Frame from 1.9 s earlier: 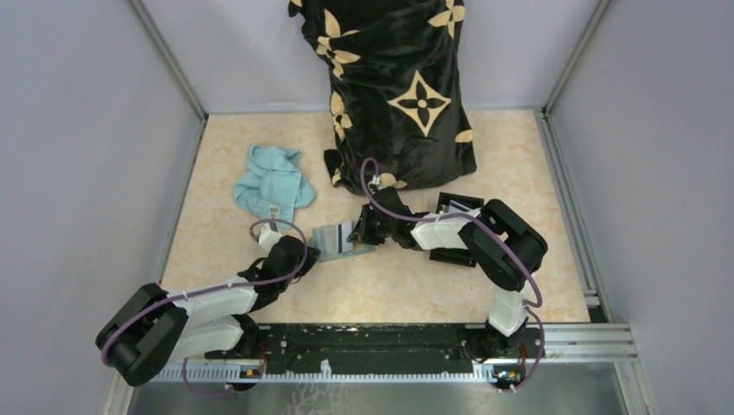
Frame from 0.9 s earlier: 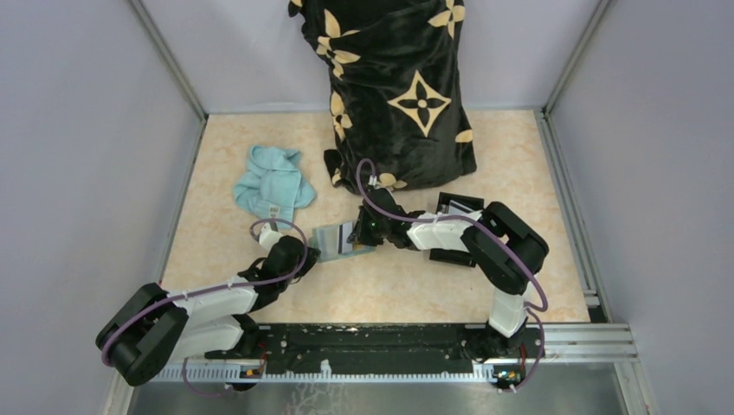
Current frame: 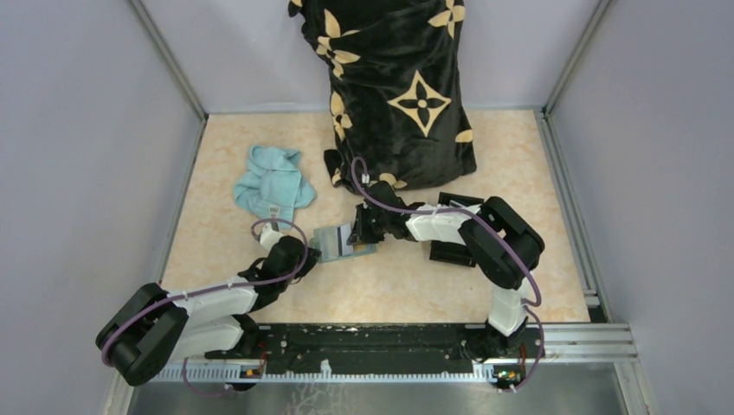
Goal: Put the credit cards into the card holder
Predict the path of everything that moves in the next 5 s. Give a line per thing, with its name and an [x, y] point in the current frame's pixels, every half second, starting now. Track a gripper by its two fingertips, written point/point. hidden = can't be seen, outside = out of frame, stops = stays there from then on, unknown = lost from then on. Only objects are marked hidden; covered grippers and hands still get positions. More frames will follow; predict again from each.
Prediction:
robot's right gripper: [349, 243]/[349, 243] [354, 242]/[354, 242] [346, 243]/[346, 243] [340, 243]/[348, 242] [339, 242]/[352, 239] [339, 247]/[352, 242] [345, 243]/[357, 237] [343, 244]/[355, 237] [357, 234]/[359, 233] [361, 225]/[361, 225] [361, 233]/[361, 232]

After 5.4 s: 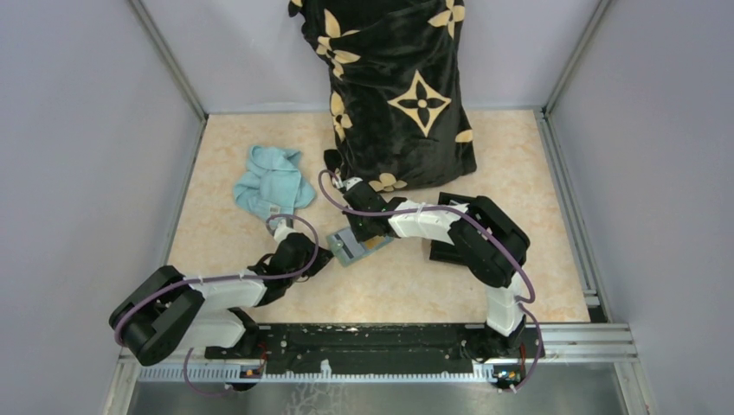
robot's left gripper: [333, 253]/[333, 253] [333, 253]/[333, 253] [323, 253]/[323, 252] [331, 249]/[333, 248] [354, 261]/[356, 260] stops
robot's right gripper: [357, 235]/[357, 235] [353, 239]/[353, 239] [354, 236]/[357, 235] [363, 212]/[374, 207] [381, 218]/[385, 216] [383, 231]/[385, 230] [380, 236]/[382, 235] [376, 235]/[382, 234] [373, 236]/[378, 235] stops

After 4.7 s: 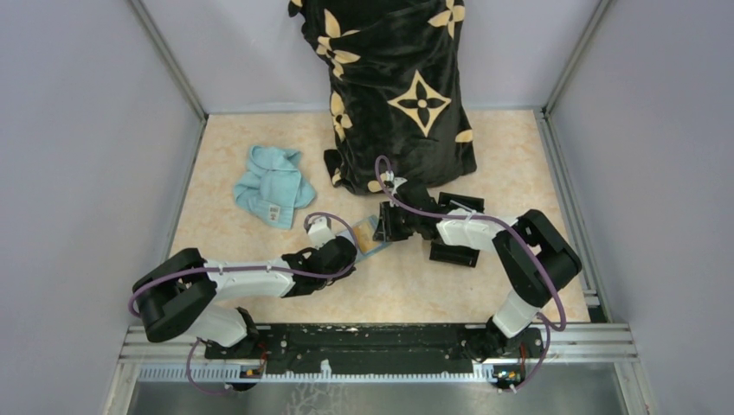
robot's left gripper: [350, 261]/[351, 261] [350, 261]/[351, 261] [350, 262]/[350, 262] [346, 264]/[346, 264] [340, 269]/[340, 269] [336, 272]/[337, 272] [336, 260]/[338, 260] [337, 261]/[339, 260] [338, 263]/[341, 262] [346, 251]/[355, 249] [384, 230]/[396, 229]
robot's right gripper: [374, 237]/[379, 236] [368, 236]/[373, 236] [359, 240]/[364, 239] [348, 245]/[353, 244] [339, 249]/[344, 248] [338, 256]/[343, 255] [331, 252]/[342, 249] [342, 246]/[353, 243] [361, 223]/[374, 219] [417, 201]/[438, 201] [447, 210]/[468, 213]

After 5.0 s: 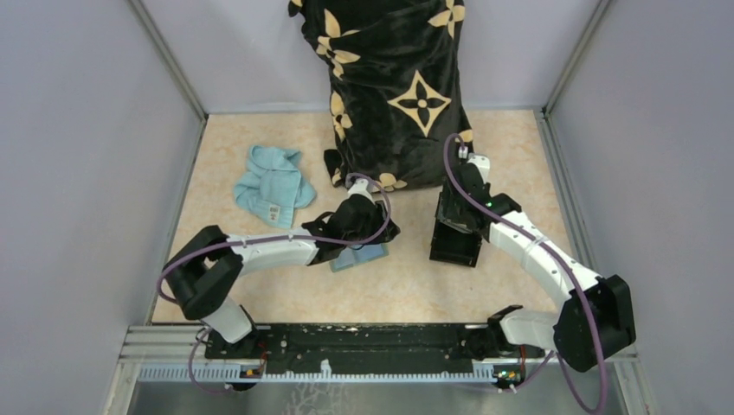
silver-white credit card: hidden hidden hidden hidden [452, 214] [451, 213] [452, 211] [453, 210] [453, 210] [430, 211] [407, 242]
robot's left gripper: [385, 230]/[398, 228] [403, 226]/[415, 225] [410, 226]/[421, 224] [416, 226]/[425, 225] [418, 226]/[427, 225] [419, 226]/[427, 225] [419, 226]/[427, 225] [415, 226]/[425, 225] [399, 215]/[412, 214] [384, 222]/[394, 227] [390, 232]/[396, 241]
robot's right gripper: [448, 210]/[468, 213] [450, 210]/[470, 214] [449, 212]/[468, 216] [446, 211]/[464, 214] [442, 209]/[456, 212] [440, 209]/[453, 212] [447, 208]/[455, 210] [467, 205]/[468, 205] [472, 195]/[472, 195] [436, 207]/[437, 207] [415, 239]/[415, 239]

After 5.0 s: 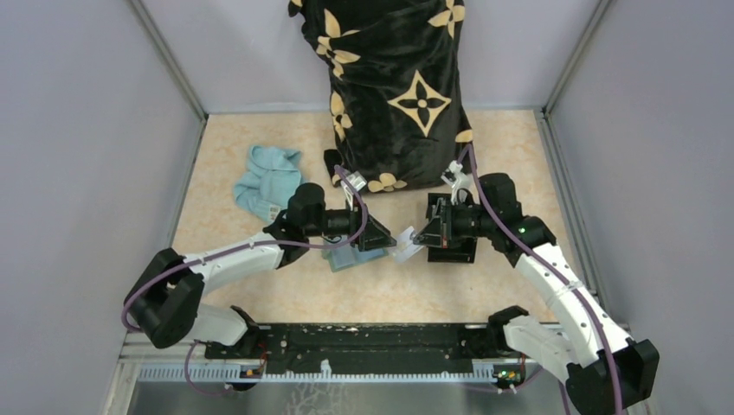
silver-white credit card: [405, 244] [399, 246] [394, 250] [392, 250] [386, 253] [354, 247] stops
robot's left gripper: [390, 233]/[395, 241] [393, 239]/[395, 246] [393, 241]/[393, 243] [391, 244]/[391, 246] [383, 248]/[383, 248] [351, 244]/[351, 244] [340, 242]/[340, 242] [341, 243]/[341, 243] [343, 243]/[343, 243] [344, 242]/[344, 242] [349, 246]/[349, 246]
robot's right gripper: [414, 239]/[415, 239] [407, 242]/[408, 242] [404, 242]/[405, 242] [403, 242]/[403, 242] [402, 236]/[408, 236] [395, 224]/[402, 223] [393, 229]/[397, 228] [390, 229]/[394, 229] [389, 233]/[392, 232] stops

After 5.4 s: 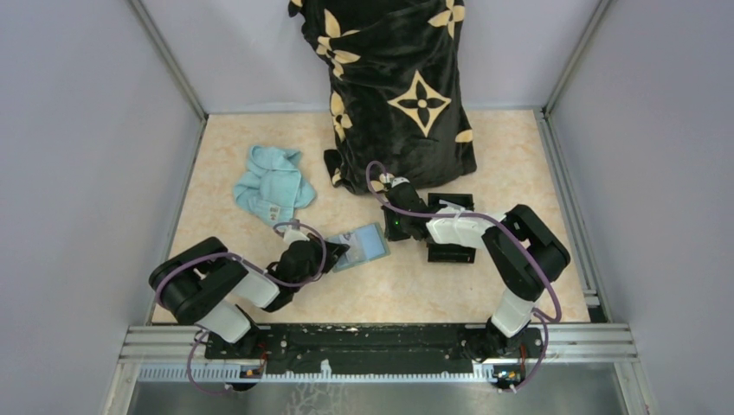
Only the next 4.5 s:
silver-white credit card: [350, 248] [353, 243] [360, 248] [366, 248] hidden hidden hidden hidden hidden hidden
robot's left gripper: [347, 245]/[347, 245] [352, 240]/[352, 240] [358, 246]/[358, 246] [362, 249]/[370, 243] [350, 255]/[363, 248] [349, 252]/[364, 246] [348, 255]/[367, 250] [344, 255]/[369, 250] [351, 255]/[374, 252] [356, 254]/[379, 252]

